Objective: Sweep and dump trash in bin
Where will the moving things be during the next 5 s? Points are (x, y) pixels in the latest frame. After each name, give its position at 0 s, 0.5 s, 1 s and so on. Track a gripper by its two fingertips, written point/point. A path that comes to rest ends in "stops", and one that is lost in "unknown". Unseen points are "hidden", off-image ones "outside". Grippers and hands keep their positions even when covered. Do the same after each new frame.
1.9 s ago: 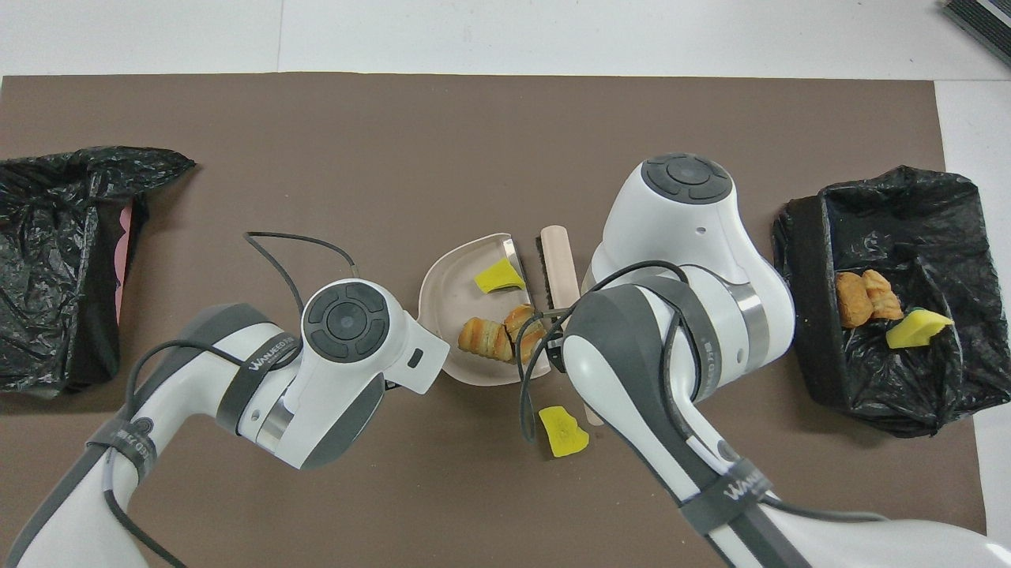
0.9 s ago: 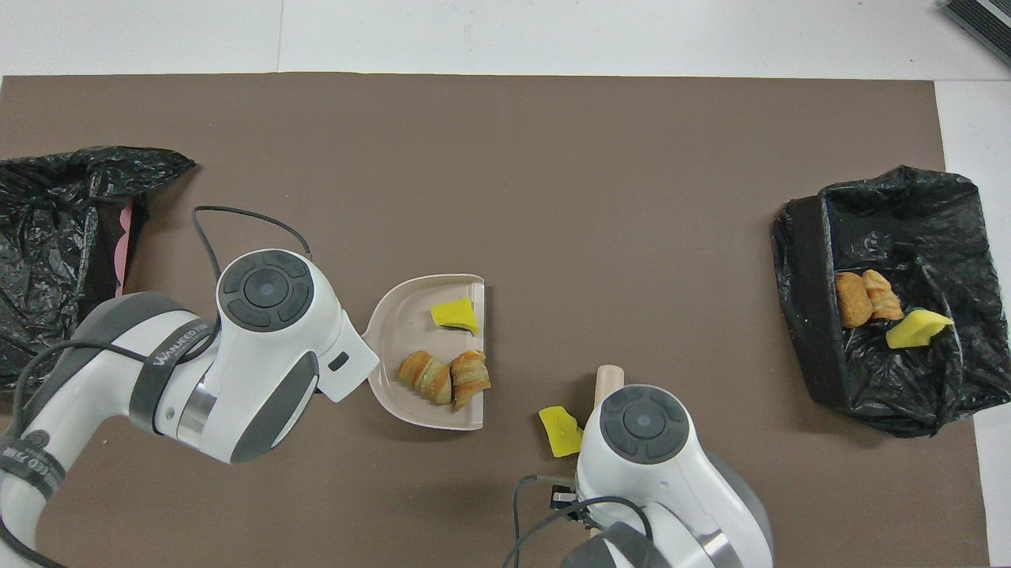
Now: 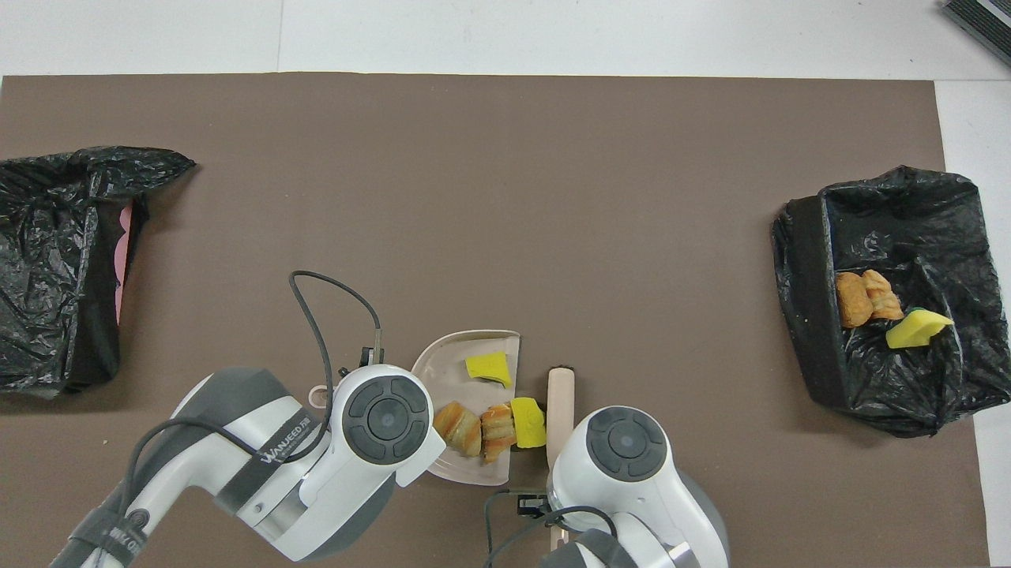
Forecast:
beige dustpan: (452, 405) (454, 398) (447, 378) (441, 357) (431, 326) (365, 284) (262, 249) (150, 243) (59, 259) (5, 267) hidden
beige hand brush: (559, 459) (510, 449) (504, 443) (536, 430) (544, 425) (515, 455) (493, 484) (485, 497) stops
small yellow sponge piece: (490, 368) (464, 353) (452, 337) (444, 321) (428, 291) (363, 251) (264, 215) (152, 205) (55, 216) hidden (16, 234)
yellow and green sponge piece: (528, 421) (485, 401) (465, 394) (493, 378) (474, 337) (406, 294) (296, 256) (174, 247) (69, 262) (4, 258) (23, 271)
striped pastry piece: (457, 428) (444, 420) (433, 399) (437, 383) (431, 359) (368, 325) (268, 293) (155, 287) (56, 306) hidden (0, 320)
striped pastry piece: (498, 431) (459, 417) (446, 399) (458, 382) (434, 348) (362, 308) (247, 254) (167, 227) hidden hidden (3, 268)
robot's left gripper: (363, 406)/(365, 385) (367, 402)/(368, 381) (361, 385)/(361, 365) (356, 373)/(354, 353) (345, 353)/(343, 333) (282, 316)/(280, 295) (168, 278)/(166, 256) (21, 284)/(22, 261) outside outside outside
robot's right gripper: (570, 520)/(553, 520) (520, 513)/(503, 515) (521, 509)/(503, 511) (557, 500)/(538, 502) (563, 495)/(543, 497) (539, 519)/(520, 520) outside outside (500, 565)/(482, 566) (507, 544)/(466, 543) (572, 424)/(509, 412)

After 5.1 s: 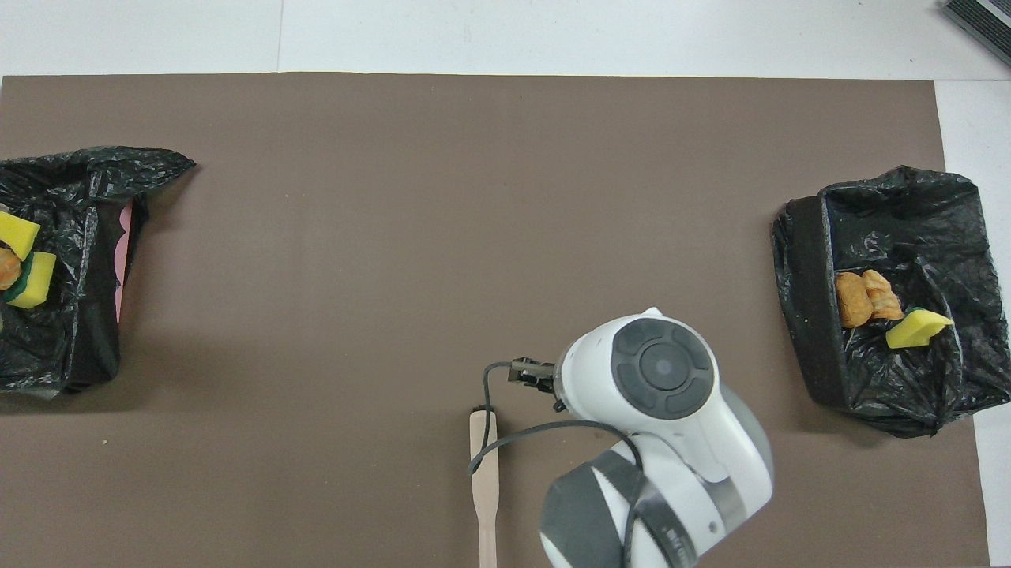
beige dustpan: hidden hidden (19, 278) (82, 273) (197, 265) (320, 260) (444, 263) (488, 267) (502, 275) stops
robot's left gripper: outside outside outside outside (121, 347)/(97, 335) (315, 345)/(290, 343) (473, 334)/(452, 337) (513, 343)/(494, 344) (523, 321)/(469, 326) (436, 269)/(373, 271) (275, 238)/(205, 235)
robot's right gripper: (597, 393)/(532, 378) (710, 315)/(637, 297) (840, 295)/(751, 282) (957, 300)/(859, 279) (995, 279)/(892, 263) (993, 271)/(890, 255) (990, 292)/(888, 275) (990, 311)/(889, 294) (987, 316)/(888, 298) (979, 317)/(881, 298) (979, 317)/(881, 298)

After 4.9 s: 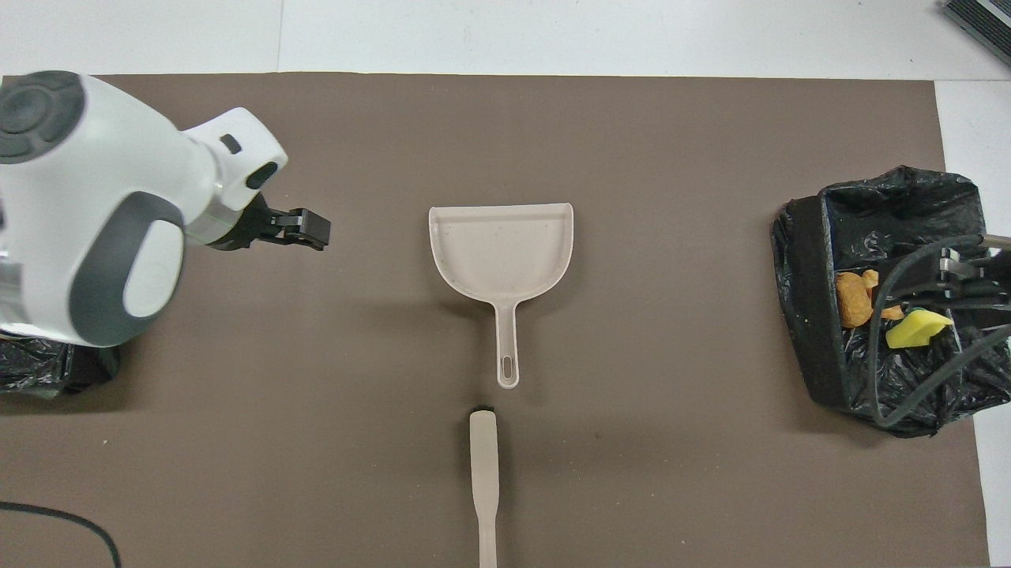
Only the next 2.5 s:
robot's left gripper: (311, 239)/(242, 237) (180, 252)/(105, 246) (101, 262)/(21, 263) (66, 273)/outside (77, 278)/outside (97, 278)/(8, 271)

